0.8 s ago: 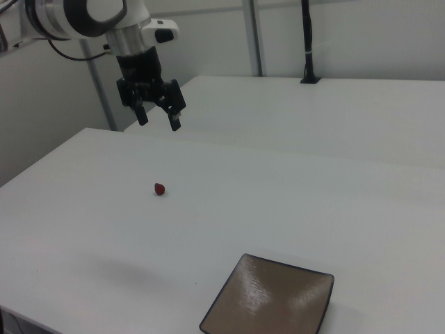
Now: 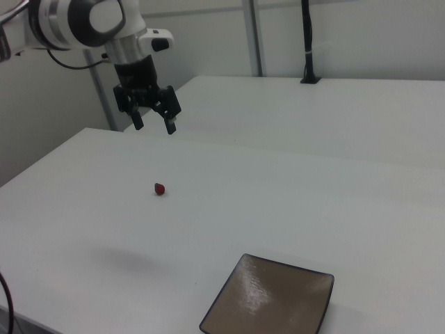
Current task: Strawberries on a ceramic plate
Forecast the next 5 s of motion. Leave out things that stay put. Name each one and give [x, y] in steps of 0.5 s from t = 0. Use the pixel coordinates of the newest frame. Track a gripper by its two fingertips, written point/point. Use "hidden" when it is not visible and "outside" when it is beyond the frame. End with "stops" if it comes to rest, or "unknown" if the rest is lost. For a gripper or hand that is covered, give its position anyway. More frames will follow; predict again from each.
red strawberry: [159, 189] [159, 189] [159, 189] [159, 189] [159, 189] [159, 189] [159, 189] [160, 189] [157, 175] [154, 158] [159, 146]
gripper: [172, 132]/[142, 129] [171, 141]/[143, 137] [170, 155]/[143, 151] [172, 169]/[146, 165] [171, 179]/[146, 176] [173, 186]/[148, 183] [171, 189]/[152, 187] [166, 190]/[157, 189] [165, 184]/[157, 183] [159, 160]/[151, 159] [161, 145]/[151, 144]

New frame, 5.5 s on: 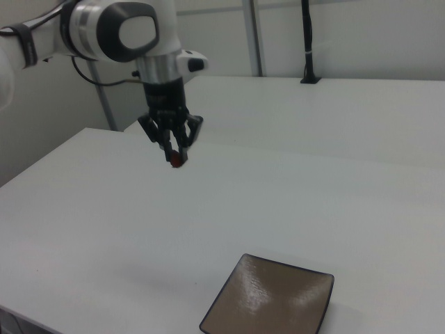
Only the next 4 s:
red strawberry: [176, 159] [214, 200] [249, 241] [267, 279] [270, 296] [271, 308] stops
gripper: [183, 161]/[171, 159] [220, 197]/[206, 194] [259, 243]/[246, 240] [277, 288]/[263, 284] [281, 306]/[256, 298] [283, 266]/[245, 254] [236, 176]/[206, 165] [170, 144]/[140, 136] [151, 137]/[121, 131]

